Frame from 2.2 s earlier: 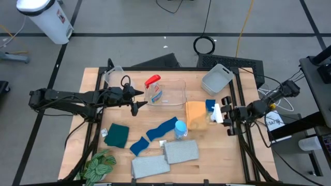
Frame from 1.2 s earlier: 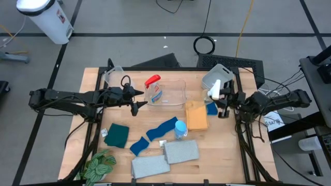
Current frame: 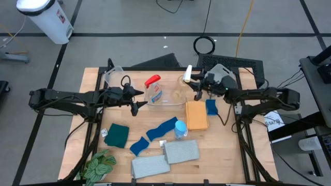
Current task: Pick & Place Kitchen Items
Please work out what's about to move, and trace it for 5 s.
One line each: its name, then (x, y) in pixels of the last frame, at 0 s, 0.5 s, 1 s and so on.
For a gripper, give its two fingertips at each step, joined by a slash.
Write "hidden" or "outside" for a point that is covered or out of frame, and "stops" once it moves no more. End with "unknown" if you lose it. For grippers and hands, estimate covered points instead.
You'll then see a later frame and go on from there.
amber spray bottle with white nozzle: (181, 88) (176, 84) (169, 83) (167, 83) stops
robot's right gripper: (185, 77)/(186, 74) (177, 71)/(178, 68) (169, 70)/(170, 67) (164, 70)/(165, 67) (164, 72)/(165, 69) (162, 75)/(163, 72) stops

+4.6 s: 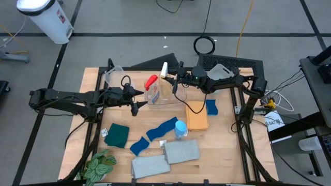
robot's right gripper: (163, 76)/(164, 72) (163, 76)/(164, 72) (162, 77)/(165, 70) (163, 79)/(166, 70) (165, 79)/(168, 70) (165, 79)/(168, 71) (168, 80)/(171, 71) (174, 92)/(176, 83) (183, 102)/(185, 93) (199, 121)/(197, 110) (202, 131)/(198, 120)

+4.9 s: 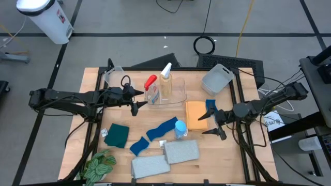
robot's right gripper: (202, 131)/(198, 120) (200, 130)/(197, 118) (189, 137)/(187, 125) (183, 132)/(183, 121) (181, 129)/(182, 118) (181, 129)/(182, 118) (180, 132)/(180, 121) (172, 132)/(173, 120) (172, 127)/(174, 116) (173, 135)/(172, 123) (173, 133)/(173, 121)

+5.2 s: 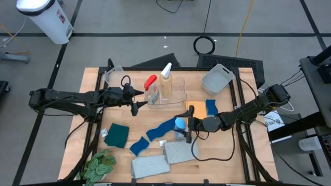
robot's right gripper: (172, 128)/(174, 116) (172, 123)/(174, 114) (172, 122)/(173, 115) (172, 124)/(173, 118) (172, 124)/(173, 118) (172, 124)/(173, 118) (172, 128)/(172, 122) (173, 136)/(172, 129) stops

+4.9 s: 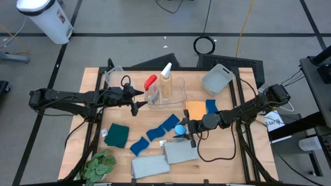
light blue spray can: (180, 132) (180, 132) (181, 129) (179, 121) (177, 111) (175, 100) (177, 90) stops
robot's right gripper: (173, 135)/(172, 129) (173, 135)/(172, 128) (175, 131)/(174, 124) (174, 116)/(174, 110) (173, 104)/(174, 98) (172, 93)/(173, 87) (172, 82)/(174, 77) (172, 81)/(174, 75) (170, 82)/(172, 77) (167, 83)/(170, 78) (167, 82)/(169, 78)

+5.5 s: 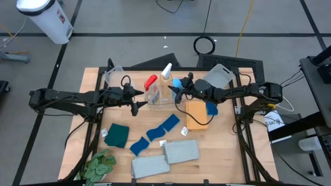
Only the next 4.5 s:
robot's right gripper: (169, 84)/(172, 80) (171, 85)/(174, 80) (171, 86)/(174, 80) (169, 89)/(174, 80) (174, 91)/(178, 81) (178, 86)/(183, 76) (181, 87)/(187, 78) (187, 99)/(191, 91) (189, 110)/(191, 101) (190, 110)/(192, 102)

